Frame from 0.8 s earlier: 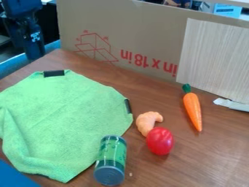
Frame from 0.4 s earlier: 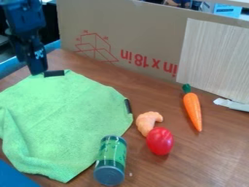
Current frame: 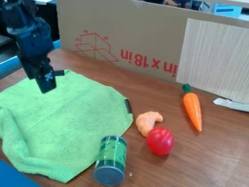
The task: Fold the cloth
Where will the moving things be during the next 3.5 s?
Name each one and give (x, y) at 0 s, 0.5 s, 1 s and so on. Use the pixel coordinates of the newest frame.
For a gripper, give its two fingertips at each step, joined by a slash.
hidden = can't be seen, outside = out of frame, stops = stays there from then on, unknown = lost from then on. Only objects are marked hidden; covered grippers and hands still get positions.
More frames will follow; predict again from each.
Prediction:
green cloth: (60, 122) (60, 122) (60, 121) (61, 118) (63, 106) (65, 100) (66, 98) (70, 100)
black robot gripper: (48, 91)/(32, 78) (51, 102)/(36, 89) (54, 112)/(39, 100) (58, 117)/(43, 106) (62, 107)/(48, 97) (65, 100)/(50, 92) (66, 99)/(50, 91) (72, 101)/(55, 94)

